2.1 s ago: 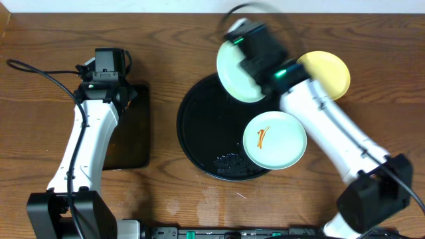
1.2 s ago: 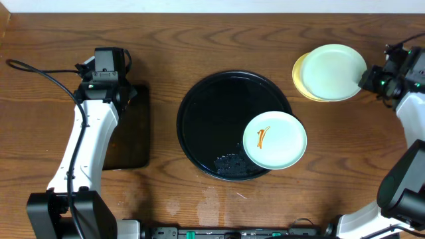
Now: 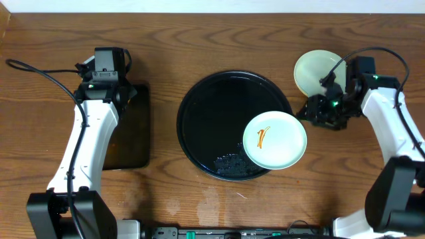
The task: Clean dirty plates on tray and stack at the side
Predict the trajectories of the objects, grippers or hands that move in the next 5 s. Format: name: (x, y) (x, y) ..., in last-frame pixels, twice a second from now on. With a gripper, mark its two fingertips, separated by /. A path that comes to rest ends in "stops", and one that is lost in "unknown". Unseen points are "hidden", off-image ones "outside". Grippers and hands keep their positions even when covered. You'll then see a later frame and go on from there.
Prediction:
sauce-stained pale green plate: (275, 140) (273, 140) (262, 134) (250, 116) (243, 117) (239, 117) (241, 122) (245, 128) (249, 127) (253, 125) (256, 124)
orange and green sponge: (120, 98) (122, 98) (123, 98) (128, 97) (155, 89) (173, 84) stops
robot's left gripper: (115, 84)/(116, 83) (118, 83)/(119, 83) (118, 83)/(120, 83) (121, 83)/(122, 82) (152, 74)/(154, 74) (179, 69)/(181, 69) stops
robot's right gripper: (299, 118)/(313, 124) (297, 134)/(314, 140) (294, 134)/(294, 134) (276, 114)/(276, 114) (261, 121)/(261, 121) (260, 126)/(260, 126) (254, 123)/(265, 123) (254, 122)/(268, 122) (263, 102)/(284, 102) (271, 112)/(293, 108) (269, 121)/(289, 118)

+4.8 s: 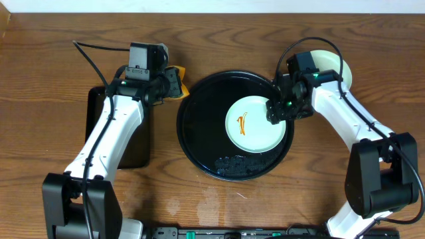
sauce-stained pale green plate: (256, 124) (256, 124) (246, 122) (237, 120) (235, 117) (234, 115) (232, 112) stops
orange and green sponge: (175, 83) (175, 83) (186, 84) (196, 86) (210, 95) (223, 105) (229, 108) (221, 101) (217, 101) (215, 106) (214, 107)
robot's left gripper: (181, 72)/(182, 71) (181, 72)/(182, 71) (181, 72)/(182, 72) (203, 75)/(204, 75) (229, 82)/(230, 82) (247, 99)/(248, 98) (230, 105)/(231, 104) (217, 90)/(218, 89) (235, 90)/(236, 89) (235, 98)/(236, 98) (209, 88)/(210, 88)
robot's right gripper: (268, 118)/(290, 113) (270, 125)/(287, 124) (271, 125)/(274, 125) (264, 114)/(264, 114) (260, 109)/(260, 109) stops

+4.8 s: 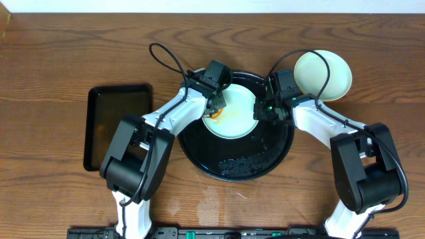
sauce-stained pale green plate: (230, 111) (230, 111) (231, 111) (231, 113) (230, 111) (234, 99) (238, 85) (234, 87) (245, 102) (253, 111) (253, 111)
orange and green sponge: (214, 108) (214, 104) (217, 109) (220, 115) hidden (129, 108) (118, 116) (121, 114) (146, 102) (184, 93) (211, 94)
robot's left gripper: (215, 97)/(216, 96) (208, 81)/(210, 80) (234, 105)/(235, 105) (211, 105)/(212, 105) (169, 78)/(170, 77) (116, 96)/(118, 95) (112, 99)/(113, 98) (112, 99)/(113, 98) (143, 86)/(144, 85) (192, 80)/(193, 80) (222, 84)/(223, 84)
robot's right gripper: (257, 111)/(257, 111) (257, 111)/(257, 111) (258, 111)/(258, 111) (257, 112)/(257, 112) (259, 111)/(259, 111) (254, 80)/(254, 80) (243, 61)/(243, 61) (233, 64)/(233, 64) (266, 71)/(266, 71) (254, 102)/(255, 101) (266, 103)/(282, 101)

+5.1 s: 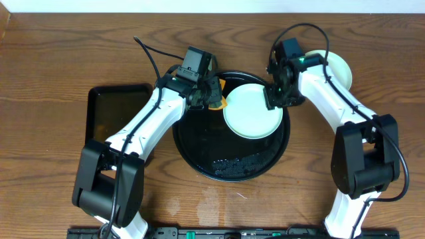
sauce-stained pale green plate: (253, 111) (253, 111) (250, 111) (246, 112) (242, 112) (238, 113) (233, 113) (225, 112) (219, 112) stops
orange and green sponge: (216, 95) (216, 94) (216, 94) (216, 94) (217, 95) (221, 97) (225, 99) (231, 107) (217, 114) (188, 88) hidden
robot's left gripper: (223, 85)/(224, 85) (222, 84)/(224, 84) (222, 84)/(224, 84) (222, 84)/(224, 84) (222, 84)/(224, 84) (223, 85)/(225, 84) (231, 89)/(232, 88) (241, 100)/(242, 99) (219, 105)/(220, 105) (191, 93)/(192, 93) (135, 68)/(136, 67)
robot's right gripper: (268, 107)/(284, 104) (271, 113)/(284, 111) (267, 113)/(277, 111) (266, 112)/(277, 111) (269, 108)/(278, 108) (268, 110)/(272, 109) (261, 109)/(261, 109) (248, 109)/(248, 109) (246, 111)/(246, 111) (247, 112)/(247, 112) (252, 75)/(252, 75)

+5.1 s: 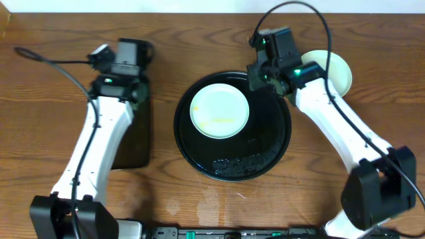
sauce-stained pale green plate: (219, 111) (219, 111) (219, 111) (220, 107) (220, 102) (232, 79) (227, 78) (235, 73) (267, 63) (333, 45) (326, 66)
orange and green sponge: hidden (116, 108) (120, 116) (120, 119) stops
robot's left gripper: (125, 73)/(126, 72) (108, 87)/(109, 86) (116, 101)/(117, 100) (113, 103)/(115, 102) stops
robot's right gripper: (254, 67)/(254, 67) (240, 99)/(252, 95) (237, 109)/(246, 106) (239, 106)/(239, 106) (246, 88)/(246, 88) (253, 58)/(253, 58) (237, 59)/(237, 59) (237, 54)/(237, 54) (294, 43)/(294, 43) (369, 45)/(369, 45) (350, 69)/(360, 73)

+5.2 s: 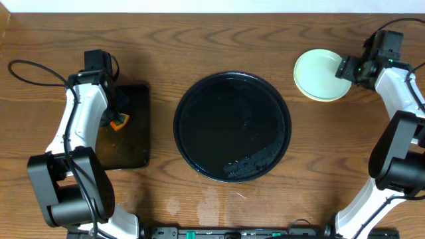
robot's left gripper: (113, 104)/(114, 103) (122, 101)/(124, 100) (118, 114)/(137, 101) (91, 77)/(115, 60) stops
robot's right gripper: (338, 68)/(361, 77) (316, 45)/(346, 51) (295, 49)/(326, 52) (296, 46)/(332, 46) (279, 53)/(317, 47) (270, 99)/(303, 93) (295, 103)/(333, 97) (316, 128)/(357, 122) (311, 144)/(349, 137) (307, 136)/(345, 129) (308, 138)/(344, 134)

